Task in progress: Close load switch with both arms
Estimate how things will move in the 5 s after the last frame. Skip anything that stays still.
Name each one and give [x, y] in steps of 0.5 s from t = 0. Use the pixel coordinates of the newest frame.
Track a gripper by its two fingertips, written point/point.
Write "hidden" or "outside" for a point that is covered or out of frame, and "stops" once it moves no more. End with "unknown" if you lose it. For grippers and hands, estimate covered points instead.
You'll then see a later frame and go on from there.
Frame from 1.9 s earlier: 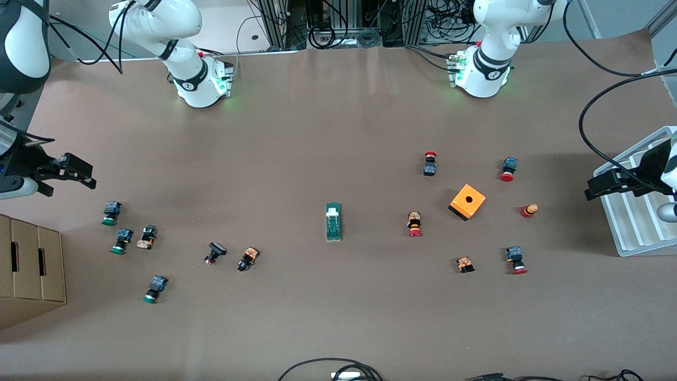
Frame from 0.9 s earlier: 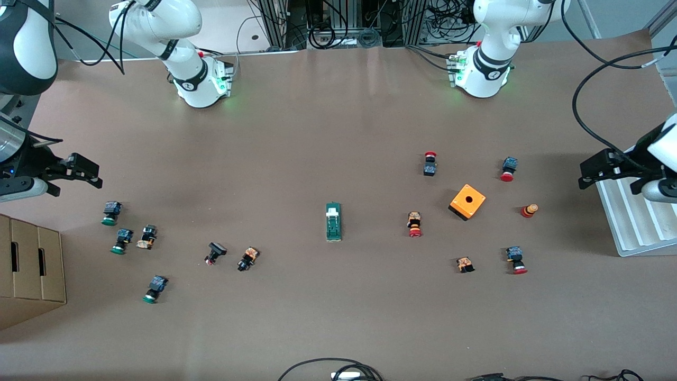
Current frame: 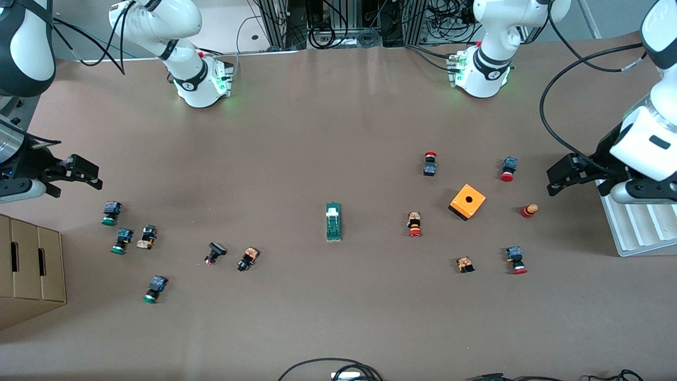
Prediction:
robot's left gripper: [552, 191]/[599, 191] [554, 196]/[601, 195] [530, 183]/[575, 185] [460, 168]/[509, 161] [379, 146]/[424, 136] [331, 141]/[370, 132] [299, 149]/[332, 141] [297, 164]/[329, 159] [305, 182]/[335, 177] [313, 201]/[341, 198] [317, 209]/[345, 207]
robot's right gripper: [62, 194]/[100, 187] [62, 193]/[100, 186] [56, 193]/[94, 186] [53, 192]/[92, 185] [54, 192]/[93, 185] [55, 193]/[94, 186] [56, 194]/[94, 187] [55, 195]/[93, 189] [61, 199]/[99, 192] [69, 207]/[106, 200] [105, 211]/[139, 211]

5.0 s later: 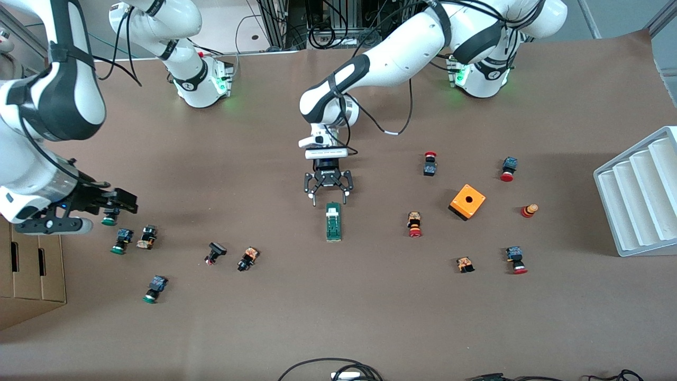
robot's left gripper: [316, 208]/[344, 206] [322, 214]/[350, 211] [320, 217]/[347, 215] [319, 219]/[346, 216] [320, 220]/[347, 217] [322, 222]/[345, 219] stops
robot's right gripper: [102, 211]/[137, 210] [142, 208]/[171, 216] [178, 202]/[202, 217] [200, 200]/[222, 219] [231, 203]/[249, 224] [273, 202]/[287, 227] [307, 201]/[318, 225] [324, 201]/[332, 222] [332, 199]/[339, 218] stops

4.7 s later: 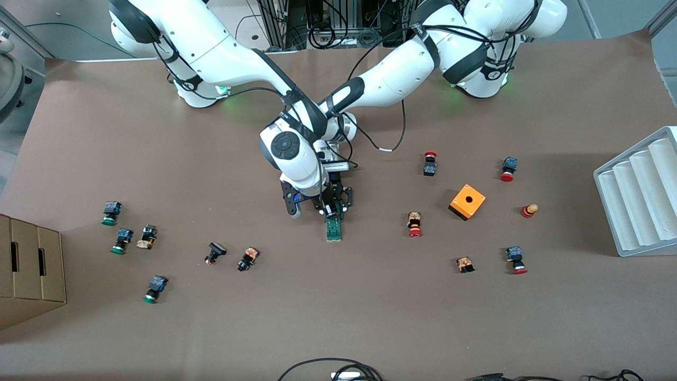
robot's right gripper: [334, 204]/[338, 217] [334, 205]/[338, 216] [333, 207]/[336, 217] [332, 208]/[335, 217] [333, 209]/[335, 216] [333, 209]/[335, 216] [333, 209]/[335, 217] [333, 209]/[335, 216] [332, 219]/[333, 226] [330, 227]/[331, 234] [331, 232]/[332, 239]

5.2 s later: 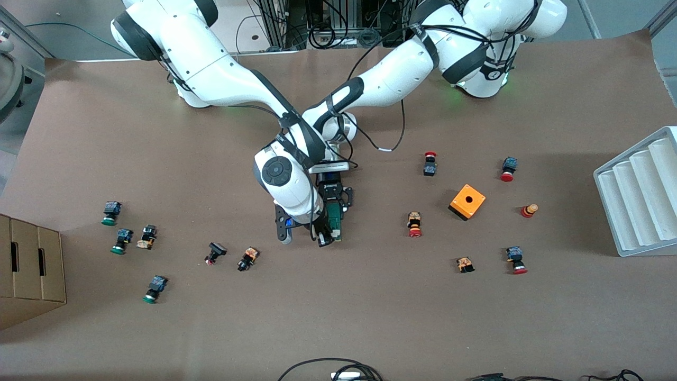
robot's left gripper: [327, 223]/[342, 221] [327, 223]/[342, 221] [327, 223]/[342, 221] [326, 222]/[342, 220] [321, 219]/[346, 217] [318, 216]/[345, 213] [312, 211]/[340, 206] [308, 200]/[336, 192] [305, 182]/[335, 174] [306, 166]/[340, 158] [316, 155]/[356, 150]
robot's right gripper: [331, 234]/[332, 242] [331, 238]/[333, 246] [332, 239]/[333, 247] [329, 245]/[330, 255] [302, 248]/[303, 270] [242, 231]/[249, 260] [181, 205]/[197, 229] [106, 188]/[132, 197] [43, 182]/[79, 177] [47, 180]/[85, 174] [46, 178]/[84, 172]

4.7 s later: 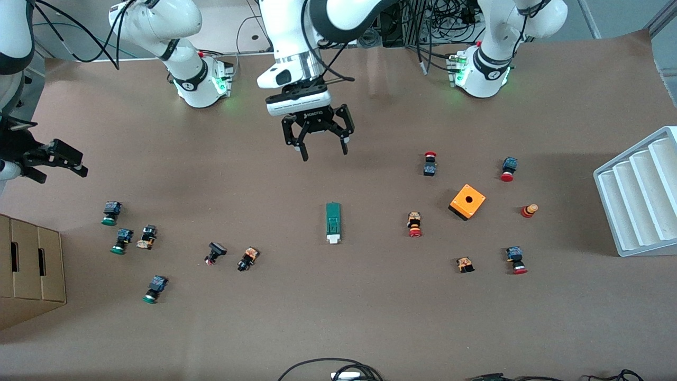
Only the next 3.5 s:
robot's left gripper: [308, 161]/[345, 155] [329, 153]/[371, 150] [385, 156]/[433, 153] [451, 180]/[501, 175] [513, 197]/[561, 190] [557, 201]/[601, 191] [557, 199]/[599, 188] [567, 199]/[607, 189]

